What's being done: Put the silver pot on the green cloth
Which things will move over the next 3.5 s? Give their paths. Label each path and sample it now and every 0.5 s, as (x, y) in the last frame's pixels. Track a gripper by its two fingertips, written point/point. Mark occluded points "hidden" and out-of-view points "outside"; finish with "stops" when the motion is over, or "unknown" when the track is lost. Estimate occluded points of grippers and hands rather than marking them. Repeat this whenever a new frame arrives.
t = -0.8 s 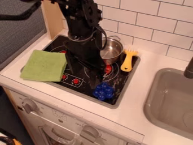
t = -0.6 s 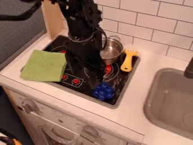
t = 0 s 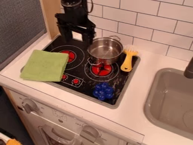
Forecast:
silver pot: (105, 51) (105, 51) (104, 52) (106, 48) (93, 46) (68, 57) (54, 63) (47, 61)
black robot gripper: (68, 41)/(87, 46) (71, 48)/(89, 53) (77, 51)/(94, 55) (85, 43)/(93, 45) (75, 38)/(78, 38) (50, 48)/(53, 48) (36, 56)/(39, 57) (28, 54)/(31, 55)

